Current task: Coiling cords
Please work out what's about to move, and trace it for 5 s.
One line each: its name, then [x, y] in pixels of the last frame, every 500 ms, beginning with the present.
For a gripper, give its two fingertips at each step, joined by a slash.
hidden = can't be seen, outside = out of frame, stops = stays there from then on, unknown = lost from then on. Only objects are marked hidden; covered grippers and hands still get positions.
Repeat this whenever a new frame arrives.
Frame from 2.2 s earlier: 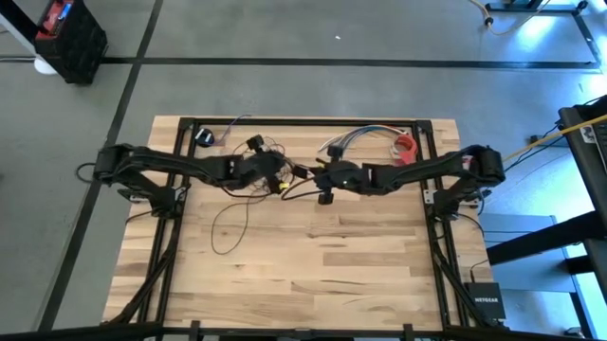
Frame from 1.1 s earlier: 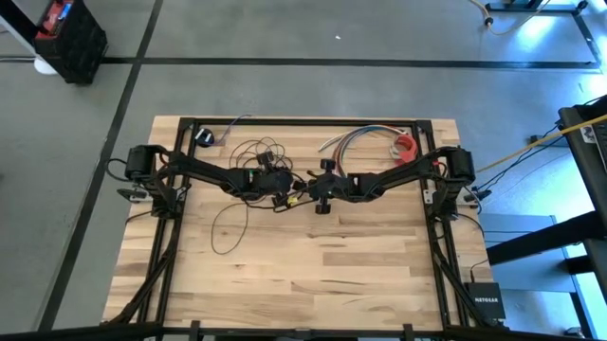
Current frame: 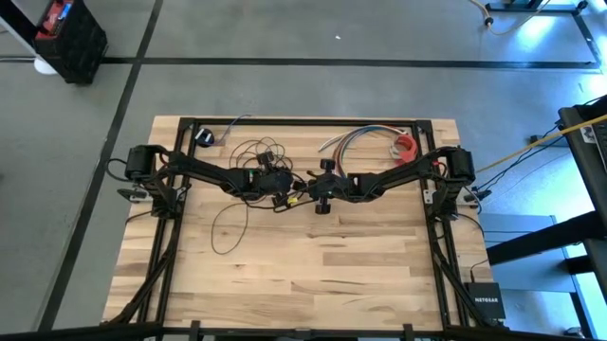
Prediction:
round black cord plug: [299, 186] [299, 186] [299, 186] [299, 186] [299, 186] [299, 186] [299, 186] [299, 186] [299, 186] [301, 179] [299, 157]
robot's right gripper: [309, 184]/[309, 184] [309, 184]/[309, 184] [309, 184]/[309, 184] [309, 184]/[309, 184] [309, 184]/[309, 184] [309, 184]/[309, 184] [309, 184]/[309, 184] [309, 184]/[309, 184] [309, 184]/[309, 184] [311, 176]/[311, 176] [311, 155]/[311, 154]

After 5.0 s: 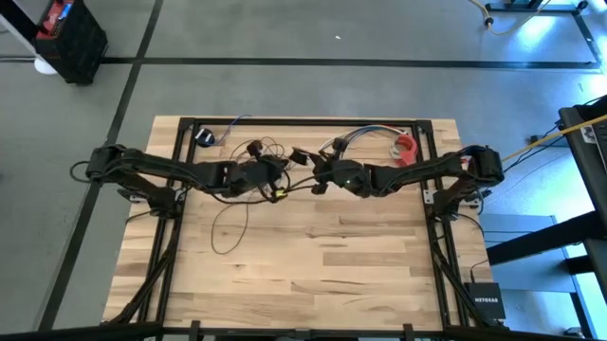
round black cord plug: [299, 157] [297, 142] stops
robot's left gripper: [288, 161]/[288, 161] [284, 149]/[284, 149] [272, 150]/[277, 158] [283, 156]/[287, 165] stops
robot's right gripper: [311, 155]/[311, 154] [310, 137]/[310, 137] stops

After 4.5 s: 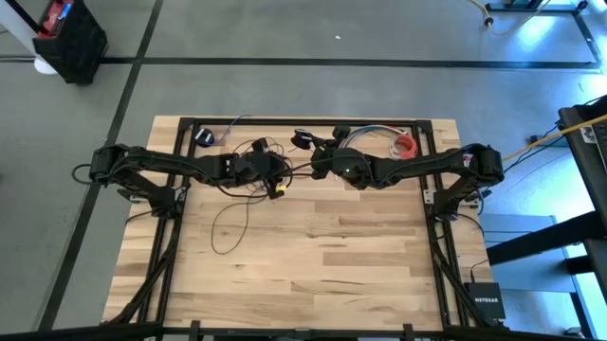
round black cord plug: [301, 140] [301, 140] [305, 146] [317, 159] [329, 173] [334, 178] stops
robot's left gripper: [287, 159]/[289, 167] [287, 159]/[289, 167] [287, 159]/[289, 167] [286, 159]/[289, 168] [287, 162]/[289, 171] [271, 164]/[272, 173] [253, 163]/[255, 171] [243, 165]/[245, 173] [237, 165]/[239, 172] [232, 164]/[234, 172] [232, 164]/[235, 172]
robot's right gripper: [313, 137]/[313, 137] [313, 138]/[314, 137] [313, 138]/[314, 137] [312, 145]/[313, 144] [318, 161]/[323, 145] [353, 157]/[355, 144] [366, 152]/[366, 150] [376, 152]/[376, 152] [385, 153]/[385, 153] stops

